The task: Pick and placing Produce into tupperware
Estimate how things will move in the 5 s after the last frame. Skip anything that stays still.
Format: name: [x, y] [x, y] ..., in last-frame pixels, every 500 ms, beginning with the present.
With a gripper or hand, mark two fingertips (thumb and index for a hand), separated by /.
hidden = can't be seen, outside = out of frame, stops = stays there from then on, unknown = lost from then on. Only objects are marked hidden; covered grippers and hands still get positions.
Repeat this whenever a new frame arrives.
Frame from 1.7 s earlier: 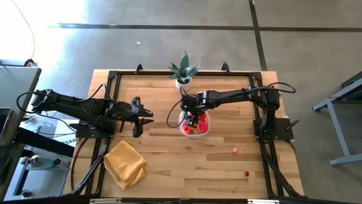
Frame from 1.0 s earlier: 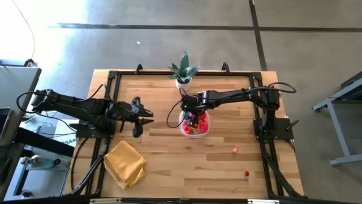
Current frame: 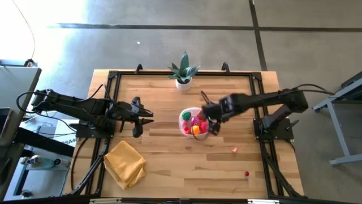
robot's right gripper: [212, 125]/[218, 115] [230, 141]/[238, 133] [230, 152]/[238, 146] [231, 154]/[239, 148] [232, 153]/[240, 147] [231, 153]/[238, 148] [231, 153]/[238, 148] stops

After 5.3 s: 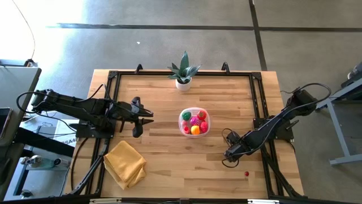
robot's right gripper: [233, 154]/[237, 151] [234, 155]/[238, 151] [233, 152]/[236, 149] [216, 136]/[219, 132] [195, 117]/[197, 113] [191, 118]/[192, 114] [190, 118]/[192, 114] [191, 118]/[193, 112] [219, 134]/[222, 126] [245, 160]/[253, 157] [246, 173]/[255, 171]

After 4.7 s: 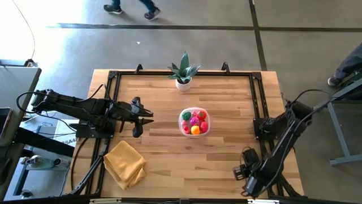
robot's right gripper: [246, 169]/[254, 166] [246, 174]/[254, 173] [244, 175]/[252, 174] [243, 176]/[251, 175] [244, 175]/[252, 174] [244, 174]/[252, 173] [243, 174]/[250, 173] [242, 174]/[248, 173] [241, 174]/[246, 173] stops

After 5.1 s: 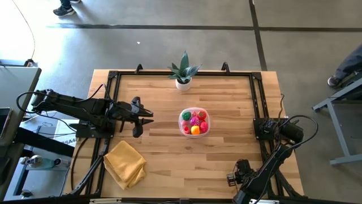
robot's right gripper: [240, 174]/[244, 174] [240, 174]/[243, 173] [225, 161]/[227, 160] [198, 114]/[200, 112] [191, 115]/[193, 114] [192, 116]/[194, 114] [190, 117]/[193, 114] [204, 115]/[205, 112] [217, 125]/[217, 125] [194, 125]/[194, 125] [212, 99]/[212, 99]

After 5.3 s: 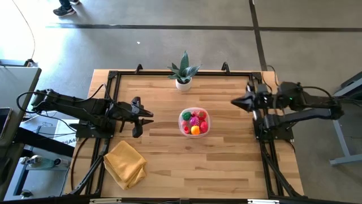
robot's left gripper: [153, 117]/[154, 121] [154, 117]/[154, 121] [155, 115]/[155, 119] [124, 99]/[123, 103] [109, 94]/[108, 98] [114, 99]/[112, 103] [134, 113]/[132, 117] [141, 118]/[140, 122] stops
robot's right gripper: [230, 102]/[230, 102] [250, 104]/[250, 104] [244, 110]/[244, 110] [241, 114]/[241, 114] [240, 114]/[240, 114] [238, 116]/[238, 116] [234, 119]/[234, 119] [232, 120]/[232, 120] [228, 124]/[228, 124] stops

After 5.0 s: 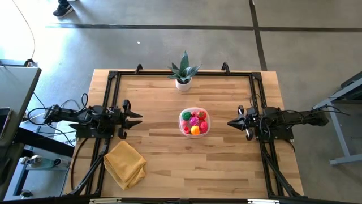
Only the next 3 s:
human hand: outside outside outside outside outside [0, 174]/[5, 170] [0, 167]/[3, 162]

